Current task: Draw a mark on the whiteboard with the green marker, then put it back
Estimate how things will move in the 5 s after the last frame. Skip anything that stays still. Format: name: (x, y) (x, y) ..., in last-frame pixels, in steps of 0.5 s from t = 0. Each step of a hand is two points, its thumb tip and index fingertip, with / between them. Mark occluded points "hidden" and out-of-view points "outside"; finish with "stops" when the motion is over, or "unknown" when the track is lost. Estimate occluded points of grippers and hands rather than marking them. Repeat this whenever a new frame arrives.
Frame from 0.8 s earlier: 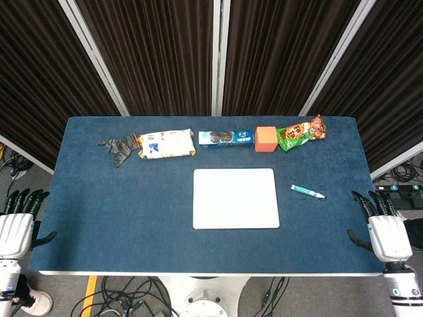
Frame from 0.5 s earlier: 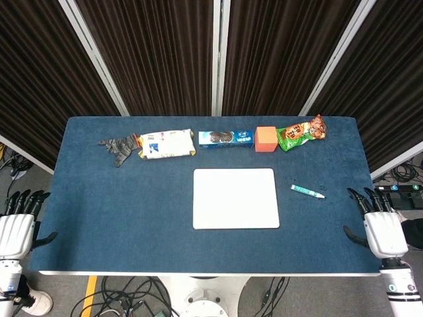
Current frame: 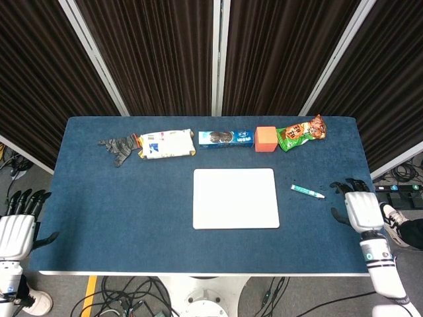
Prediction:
green marker: (308, 192) (308, 192) (308, 192) (307, 191) (291, 188) (254, 184) (225, 183) (216, 184) (220, 186) (217, 188) (226, 184)
left robot hand: (59, 232)/(52, 193) (58, 233)/(51, 193) (58, 233)/(50, 193) (58, 233)/(51, 194) (56, 235)/(49, 195) (56, 236)/(47, 197) (56, 238)/(47, 198) (55, 241)/(47, 201) stops
right robot hand: (332, 208)/(330, 186) (314, 201)/(311, 179) (300, 195)/(296, 174) (299, 194)/(296, 175) (283, 189)/(282, 175) (250, 183)/(250, 173) (222, 181)/(223, 173) (212, 181)/(214, 175) (216, 185)/(217, 178) (212, 187)/(213, 180) (221, 183)/(223, 175)

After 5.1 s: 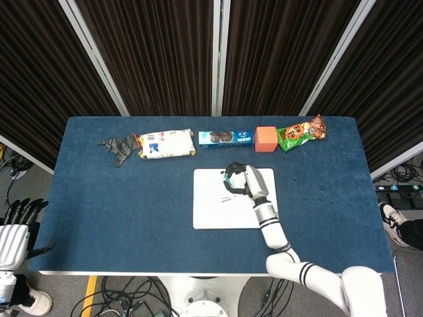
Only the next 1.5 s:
green marker: (229, 183) (276, 179) (302, 185) (309, 186)
right robot hand: (224, 182)/(225, 174) (267, 179)/(266, 168) (289, 185)/(288, 173) (315, 193)/(307, 172)

